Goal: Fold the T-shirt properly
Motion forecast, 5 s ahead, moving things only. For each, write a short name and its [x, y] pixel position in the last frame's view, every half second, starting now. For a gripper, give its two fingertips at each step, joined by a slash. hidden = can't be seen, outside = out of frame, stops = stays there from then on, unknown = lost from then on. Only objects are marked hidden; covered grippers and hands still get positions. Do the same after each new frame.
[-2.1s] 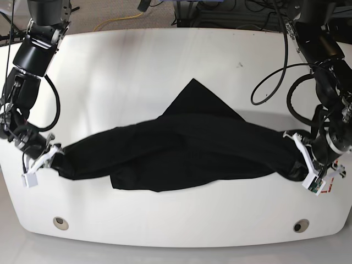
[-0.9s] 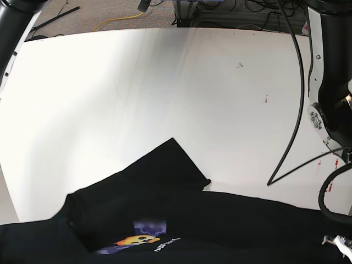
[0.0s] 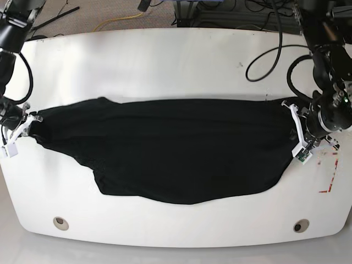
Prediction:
black T-shirt: [174, 144] [181, 116] [183, 101] [185, 100] [183, 104] [181, 113] [182, 116] [185, 115] stops
robot's left gripper: [291, 140]/[290, 139] [301, 90]/[299, 89] [303, 97]/[288, 86] [296, 98]/[280, 89] [289, 102]/[274, 94] [280, 128]/[267, 118] [304, 135]/[291, 123] [304, 103]/[290, 92] [309, 83]/[294, 77] [304, 81]/[299, 79] [303, 87]/[301, 85]
robot's right gripper: [48, 139]/[48, 139] [51, 91]/[51, 91] [63, 84]/[63, 84] [68, 86]/[68, 86] [66, 83]/[66, 83] [60, 71]/[59, 71] [66, 75]/[65, 75] [67, 73]/[67, 73] stops

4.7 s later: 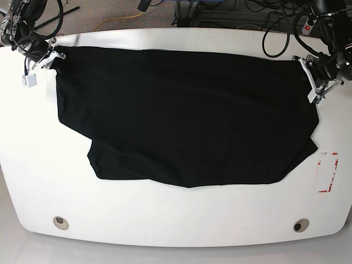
black T-shirt: [186, 114] [186, 114] [186, 113] [186, 113] [186, 113] [186, 113] [186, 113] [186, 113] [186, 113] [191, 108] [196, 104]
robot's left gripper: [303, 83]/[301, 82] [303, 86]/[301, 85] [312, 60]/[311, 59] [320, 58]/[308, 52] [306, 80]/[291, 72] [311, 73]/[297, 66] [300, 76]/[291, 71] [293, 76]/[288, 74] [293, 79]/[292, 79] [306, 54]/[305, 54] [311, 32]/[310, 31]
robot's right gripper: [67, 73]/[67, 73] [70, 72]/[70, 72] [70, 72]/[70, 72] [74, 73]/[74, 73] [78, 73]/[78, 73] [78, 73]/[78, 73] [78, 73]/[78, 73] [78, 74]/[78, 74] stops

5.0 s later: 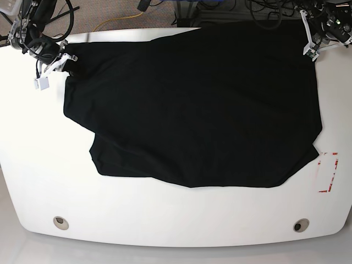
black T-shirt: [196, 104] [195, 105] [193, 97] [191, 94] [191, 101] [191, 109] [191, 99] [191, 96] stops
robot's left gripper: [311, 32]/[310, 31] [317, 45]/[316, 44] [315, 41]/[314, 41] [315, 61]/[315, 61] [313, 85]/[312, 85] [316, 76]/[315, 76] [310, 22]/[309, 22] [311, 29]/[296, 21] [339, 61]/[324, 57] [319, 50]/[304, 47] [315, 55]/[301, 52]
robot's right gripper: [80, 75]/[80, 75] [76, 68]/[76, 68] [81, 36]/[81, 36] [85, 43]/[84, 43] [78, 77]/[78, 77] [77, 77]/[76, 77] [79, 57]/[79, 57] [87, 53]/[86, 53] stops

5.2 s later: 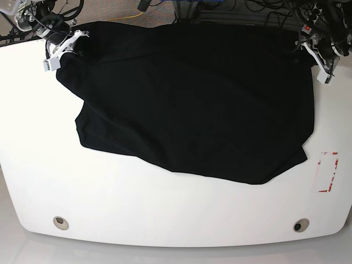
black T-shirt: [191, 96] [190, 96] [197, 99] [188, 126] [171, 156] [174, 205] [173, 215] [150, 189] [149, 154] [159, 122] [170, 99]
robot's left gripper: [299, 56]/[286, 52] [285, 49]/[283, 48] [304, 74]/[302, 74] [291, 138]/[289, 137] [287, 212]/[285, 211] outside outside [294, 228]/[292, 226] [277, 150]/[275, 148] [280, 88]/[278, 86] [292, 56]/[291, 54]
robot's right gripper: [89, 55]/[89, 55] [89, 55]/[89, 55] [81, 67]/[80, 67] [67, 114]/[66, 114] [53, 184]/[53, 184] outside outside [16, 224]/[16, 224] [20, 151]/[20, 151] [38, 88]/[38, 87] [54, 56]/[53, 56]

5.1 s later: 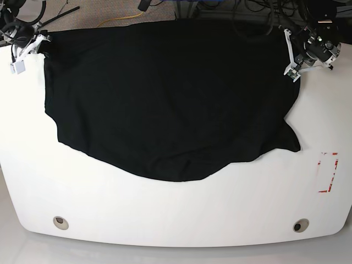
black T-shirt: [172, 94] [170, 103] [164, 113] [153, 119] [149, 118] [146, 116] [146, 115] [155, 120] [174, 131] [178, 138] [180, 138]
robot's left gripper: [295, 59]/[294, 57] [291, 125]/[289, 124] [292, 170]/[290, 169] [330, 230]/[327, 229] [285, 186]/[274, 179] [269, 133]/[253, 122] [265, 123]/[250, 113] [265, 123]/[264, 122] [297, 184]/[296, 183] [324, 189]/[310, 180] [325, 161]/[310, 152]
robot's right gripper: [56, 58]/[56, 58] [51, 114]/[51, 114] [45, 169]/[44, 169] [35, 235]/[35, 235] [37, 230]/[37, 230] [43, 213]/[43, 213] [43, 206]/[43, 206] [40, 204]/[39, 204] [41, 201]/[41, 201] [42, 202]/[41, 202] [45, 194]/[45, 194]

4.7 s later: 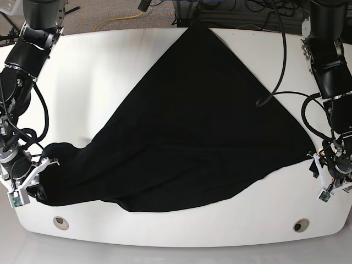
black T-shirt: [179, 139] [180, 138] [182, 138] [183, 137] [185, 136] [198, 149] [195, 149] [193, 148] stops
robot's left gripper: [332, 188]/[317, 179] [302, 142]/[285, 132] [265, 95]/[248, 86] [245, 102]/[235, 97] [242, 92]/[232, 86] [296, 128]/[287, 123] [316, 146]/[307, 139] [286, 93]/[271, 86] [260, 93]/[243, 86] [265, 64]/[248, 60] [252, 70]/[237, 67]
robot's right gripper: [44, 200]/[43, 200] [46, 191]/[46, 191] [49, 190]/[48, 190] [51, 180]/[51, 180] [41, 169]/[41, 169] [49, 167]/[49, 167] [51, 165]/[51, 165] [52, 155]/[52, 156] [55, 144]/[54, 144] stops

